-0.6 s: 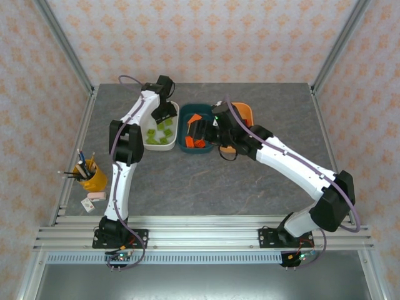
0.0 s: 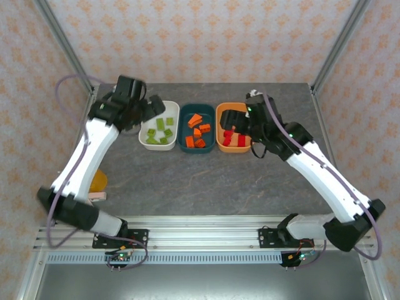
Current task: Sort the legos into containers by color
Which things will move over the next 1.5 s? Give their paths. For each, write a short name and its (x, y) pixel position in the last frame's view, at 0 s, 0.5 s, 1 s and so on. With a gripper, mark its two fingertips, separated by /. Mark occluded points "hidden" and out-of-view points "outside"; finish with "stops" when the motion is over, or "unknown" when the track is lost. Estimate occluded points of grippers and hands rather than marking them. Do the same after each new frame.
robot's left gripper: (136, 119)/(158, 107) (122, 157)/(146, 147) (108, 146)/(132, 143) (113, 147)/(135, 144)
robot's right gripper: (225, 117)/(246, 121) (244, 137)/(269, 142) (281, 141)/(305, 150) (276, 143)/(297, 150)

